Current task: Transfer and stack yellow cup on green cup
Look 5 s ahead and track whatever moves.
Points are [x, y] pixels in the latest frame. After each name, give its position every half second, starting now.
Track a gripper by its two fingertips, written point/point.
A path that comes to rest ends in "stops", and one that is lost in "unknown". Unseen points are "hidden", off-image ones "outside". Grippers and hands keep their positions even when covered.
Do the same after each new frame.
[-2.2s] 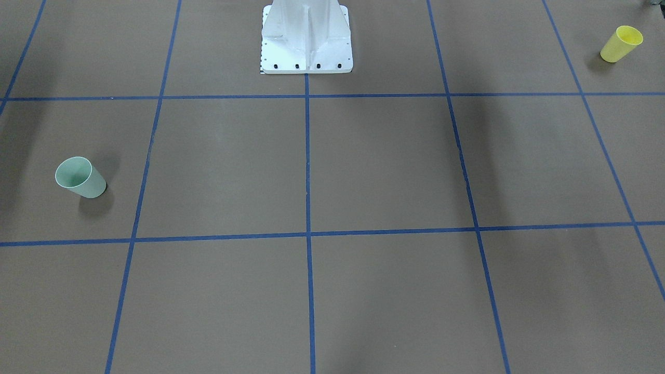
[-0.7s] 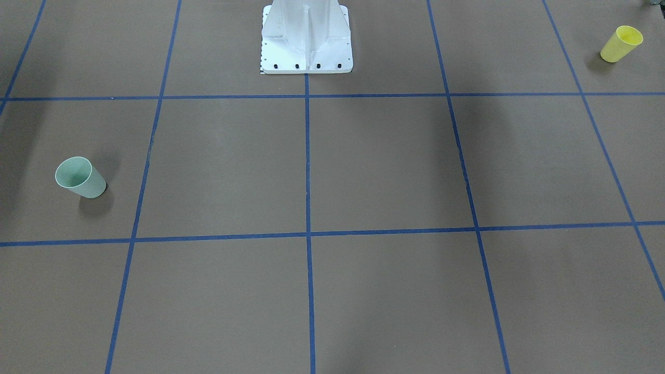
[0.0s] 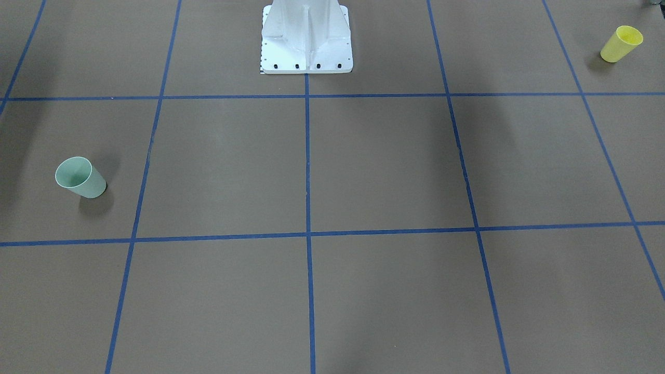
robot's left gripper: outside outside outside outside outside outside outside [636, 38]/[662, 58] [623, 46]/[649, 63] [614, 43]/[640, 59] [611, 37]/[637, 51]

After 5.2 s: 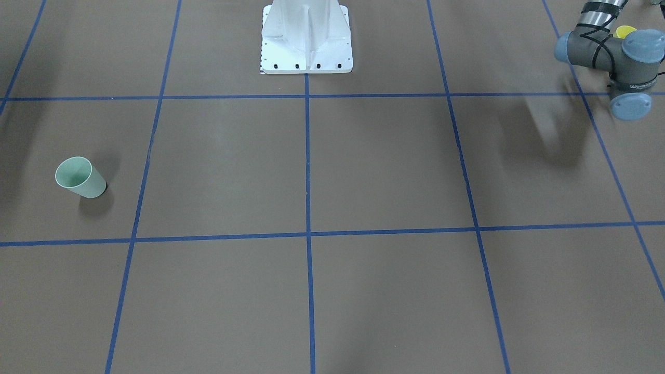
yellow cup: [621, 44] [621, 44] [621, 44] [621, 44] [622, 44] [624, 43] [626, 41] [637, 31] hidden hidden hidden
robot's left gripper: [611, 36]/[637, 50] [613, 38]/[639, 50] [609, 38]/[635, 49] [608, 36]/[634, 46] [606, 36]/[633, 45] [609, 36]/[630, 43] [613, 34]/[631, 41] [627, 21]/[644, 30] [660, 11]/outside outside outside

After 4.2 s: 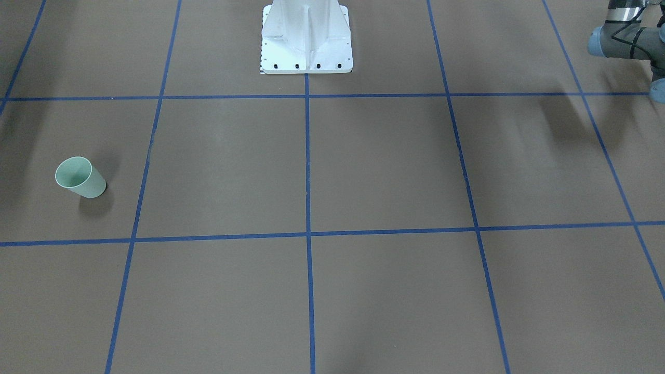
yellow cup: hidden hidden hidden hidden hidden hidden hidden [609, 134] [522, 126] [435, 118] [375, 117]
robot's left gripper: outside outside outside outside outside outside outside [549, 162]/[518, 132] [473, 150]/[450, 118] [379, 140]/[363, 109] [336, 143]/[323, 113]
robot's right gripper: outside outside outside outside outside outside outside outside outside outside [1, 142]/outside

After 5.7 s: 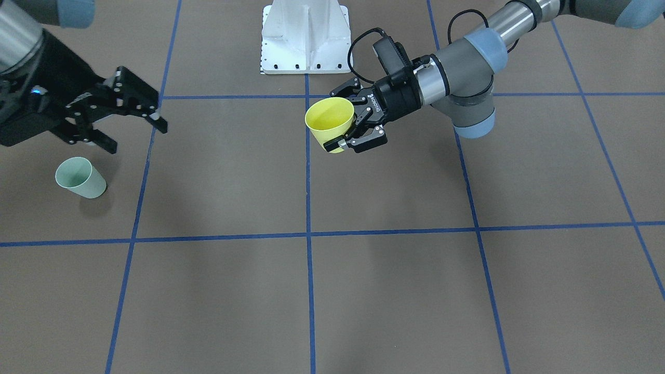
yellow cup: [330, 124] [328, 125] [325, 127] [323, 128] [323, 128] [324, 128] [324, 128] [324, 128] [323, 128] [271, 142] [209, 158]
robot's left gripper: [320, 147]/[310, 121] [316, 150]/[307, 124] [317, 150]/[309, 125] [318, 149]/[309, 124] [318, 149]/[309, 123] [318, 149]/[309, 124] [319, 149]/[310, 124] [318, 147]/[309, 121] [325, 151]/[313, 117] [327, 152]/[315, 118] [340, 169]/[324, 135]
robot's right gripper: [211, 121]/[164, 139] [289, 106]/[242, 123] [304, 109]/[258, 126] [309, 116]/[264, 133] [320, 125]/[278, 143] [321, 136]/[291, 150] [313, 141]/[307, 144] [315, 140]/[312, 141] [310, 139]/[308, 140] [275, 148]/[273, 149] [193, 167]/[191, 167]

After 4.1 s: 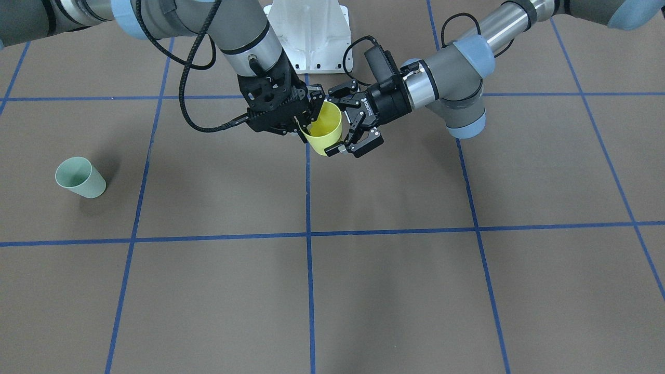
yellow cup: [323, 128] [261, 144] [199, 161] [147, 169] [119, 159] [85, 154] [51, 151] [53, 152] [55, 153] [57, 155] [59, 158]
robot's left gripper: [325, 151]/[313, 117] [328, 152]/[315, 118] [351, 179]/[332, 145] [465, 251]/[426, 224] [642, 253]/[590, 233] outside outside outside stops
robot's right gripper: [309, 140]/[307, 141] [265, 148]/[263, 149] [179, 171]/[177, 171] [131, 176]/[128, 176] [95, 163]/[93, 163] [67, 153]/[64, 154] [36, 160]/[34, 160] [31, 161]/[29, 161] [44, 161]/[42, 161] stops

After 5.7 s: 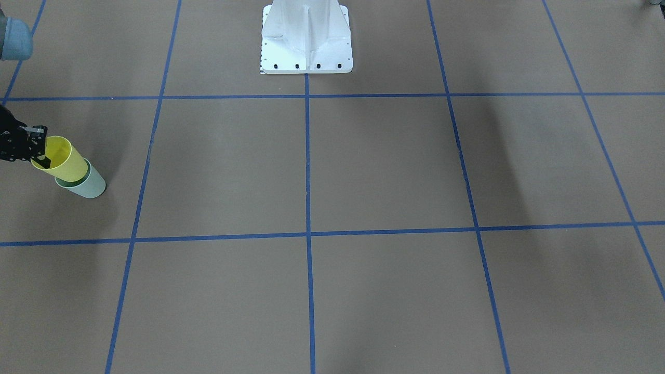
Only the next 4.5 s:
yellow cup: [60, 160] [66, 165] [71, 170] stops
robot's right gripper: [48, 166]/[46, 167] [60, 163]/[36, 169] [58, 161]/[16, 172] outside outside outside stops

